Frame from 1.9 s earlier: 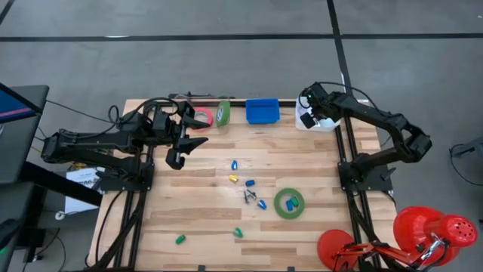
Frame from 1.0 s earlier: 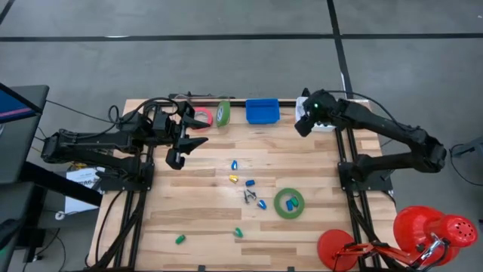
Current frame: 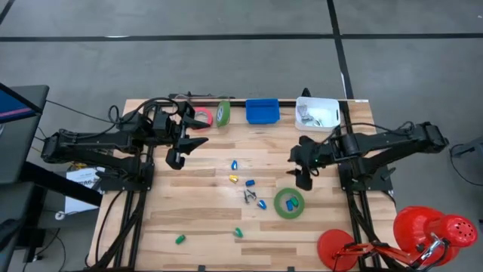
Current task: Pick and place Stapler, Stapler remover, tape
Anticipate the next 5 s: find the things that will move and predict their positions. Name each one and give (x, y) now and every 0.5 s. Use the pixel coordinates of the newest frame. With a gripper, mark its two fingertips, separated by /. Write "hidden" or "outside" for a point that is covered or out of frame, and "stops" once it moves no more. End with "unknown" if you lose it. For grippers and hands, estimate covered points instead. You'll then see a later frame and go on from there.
green tape roll: (289, 203) (289, 203) (289, 203) (289, 203) (289, 203) (289, 203) (288, 200) (280, 183) (267, 157) (254, 136) (242, 126)
robot's left gripper: (210, 126)/(208, 138) (216, 128)/(214, 142) (218, 134)/(217, 150) (218, 134)/(217, 150) (218, 134)/(217, 150) (218, 134)/(217, 150) (218, 134)/(217, 150) (218, 134)/(217, 149) (218, 131)/(216, 147) (216, 133)/(211, 149) (214, 130)/(208, 147)
robot's right gripper: (287, 173)/(288, 162) (287, 176)/(288, 166) (286, 187)/(286, 175) (290, 197)/(287, 184) (290, 198)/(287, 186) (289, 194)/(288, 189) (288, 193)/(287, 189) (281, 171)/(282, 168) (273, 144)/(274, 140) (258, 122)/(260, 118) (249, 109)/(251, 105)

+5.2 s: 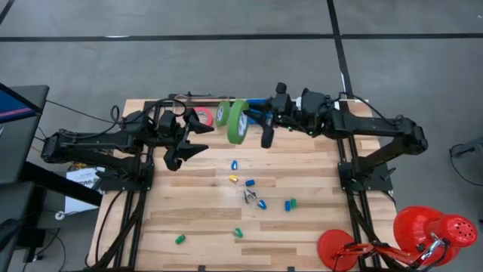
green tape roll: (238, 122) (227, 127) (220, 131) (220, 131) (221, 131) (221, 131) (219, 119) (213, 103) (203, 101) (199, 101) (204, 107)
robot's left gripper: (214, 130)/(208, 146) (221, 136)/(215, 151) (224, 140)/(218, 155) (222, 143)/(219, 151) (222, 144)/(220, 150) (222, 145)/(220, 149) (222, 131)/(221, 135) (218, 105)/(219, 109) (212, 107)/(214, 109) (205, 106)/(208, 108) (210, 115)/(213, 117)
robot's right gripper: (243, 110)/(245, 106) (227, 117)/(229, 113) (226, 119)/(227, 115) (226, 119)/(227, 115) (226, 119)/(227, 115) (228, 120)/(232, 108) (253, 111)/(256, 97) (259, 113)/(262, 103) (258, 115)/(261, 106) stops

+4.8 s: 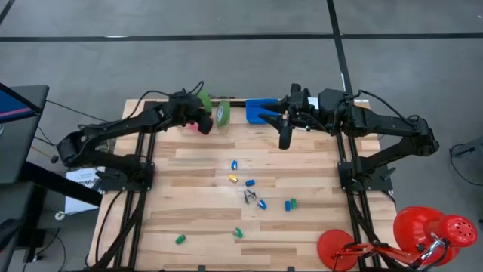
green tape roll: (202, 104) (206, 112) (211, 116) stops
robot's left gripper: (209, 111)/(211, 113) (211, 117)/(213, 119) (209, 116)/(215, 121) (208, 112)/(216, 119) (210, 114)/(214, 124) (218, 147)/(216, 160) (217, 161)/(213, 174) stops
robot's right gripper: (258, 115)/(261, 107) (259, 115)/(261, 108) (259, 116)/(261, 109) (259, 116)/(261, 109) (260, 122)/(262, 115) (263, 133)/(264, 125) (265, 144)/(267, 132) (283, 174)/(283, 160) (290, 200)/(287, 184) (293, 208)/(290, 192) (295, 208)/(293, 193)

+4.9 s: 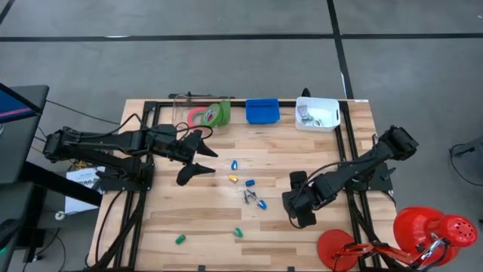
robot's left gripper: (218, 158)/(215, 171) (218, 156)/(215, 170) (218, 155)/(216, 168) (218, 154)/(216, 168) (218, 154)/(216, 168) (218, 154)/(216, 167) (218, 153)/(217, 167) (219, 152)/(217, 166) (219, 152)/(217, 166) (220, 151)/(218, 165) (220, 148)/(219, 162)
robot's right gripper: (295, 208)/(292, 193) (296, 211)/(293, 196) (295, 211)/(293, 197) (294, 210)/(293, 196) (292, 209)/(291, 195) (294, 209)/(293, 200) (294, 210)/(293, 201) (288, 203)/(287, 195) (275, 185)/(275, 176) (267, 140)/(268, 132) (267, 99)/(272, 94)

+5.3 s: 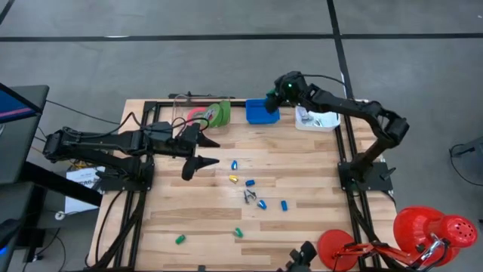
green wire nut: (270, 92) hidden hidden (252, 113) stops
robot's left gripper: (220, 147)/(219, 161) (220, 144)/(220, 158) (220, 143)/(220, 157) (223, 141)/(224, 155) (239, 143)/(241, 156) (239, 137)/(246, 148) (238, 146)/(247, 153) (230, 154)/(240, 160) (227, 158)/(238, 164) (227, 160)/(237, 166) (229, 162)/(235, 166)
robot's right gripper: (267, 95)/(272, 91) (258, 106)/(264, 101) (254, 105)/(261, 98) (257, 102)/(263, 91) (277, 106)/(282, 94) (278, 113)/(282, 99) stops

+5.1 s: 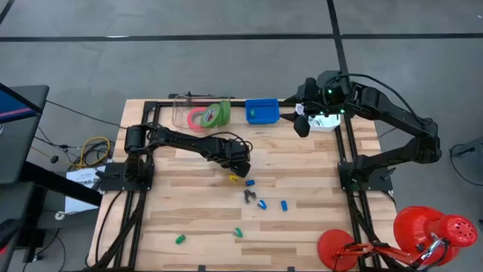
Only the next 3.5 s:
robot's left gripper: (229, 163)/(235, 166) (231, 163)/(234, 165) (232, 162)/(235, 164) (233, 143)/(236, 145) (242, 143)/(246, 145) (241, 139)/(249, 144) (243, 131)/(250, 136) (251, 139)/(259, 143)
robot's right gripper: (280, 116)/(284, 102) (280, 116)/(284, 102) (280, 116)/(284, 102) (280, 116)/(284, 102) (281, 115)/(285, 102) (295, 117)/(298, 102) (299, 116)/(303, 101) (299, 116)/(302, 101)

